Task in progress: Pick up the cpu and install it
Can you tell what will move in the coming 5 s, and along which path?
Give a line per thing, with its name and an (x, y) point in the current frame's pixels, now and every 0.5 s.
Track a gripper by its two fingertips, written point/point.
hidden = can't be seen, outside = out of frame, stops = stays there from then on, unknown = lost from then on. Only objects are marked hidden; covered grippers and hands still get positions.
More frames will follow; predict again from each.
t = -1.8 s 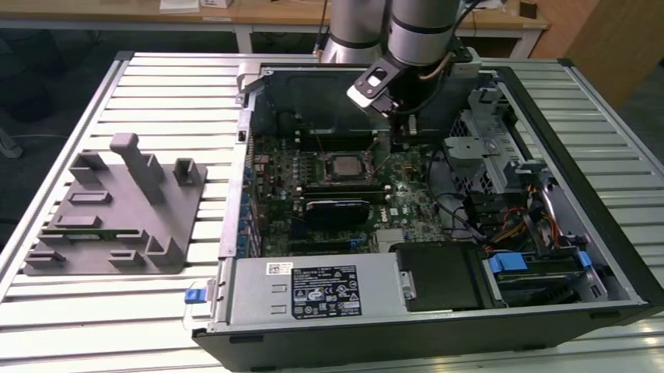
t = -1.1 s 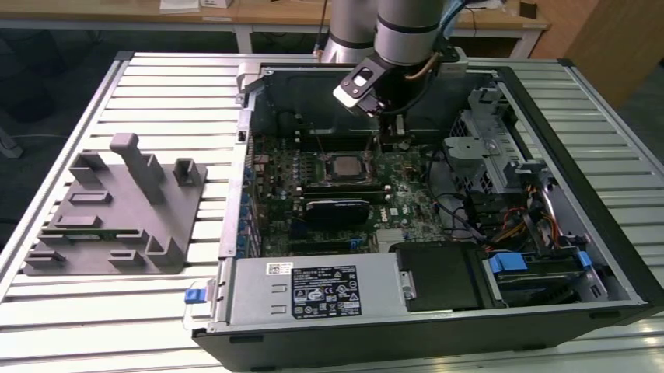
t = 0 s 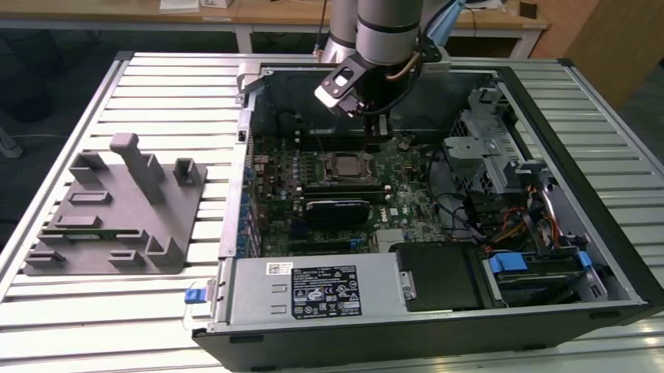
gripper: (370, 151)/(370, 150) (369, 151)/(369, 150) (367, 151)/(367, 151) (367, 151)/(367, 151) (366, 152)/(366, 152) (363, 153)/(363, 152) (360, 154)/(360, 154) (356, 155)/(356, 155) stops

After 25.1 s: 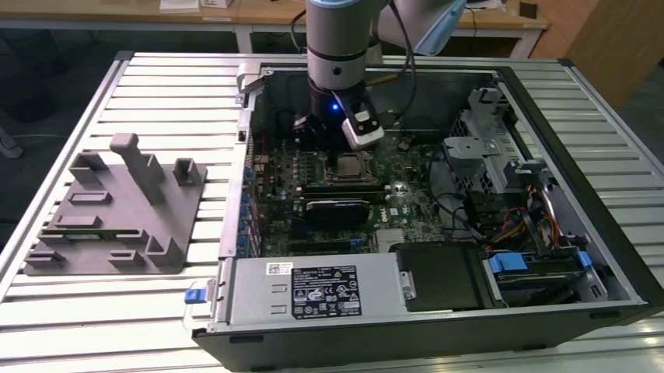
gripper: (332, 163)/(332, 163) (332, 161)/(332, 161) (332, 159)/(332, 159) (333, 159)/(333, 159) (342, 159)/(341, 159) (349, 159)/(349, 159) stops

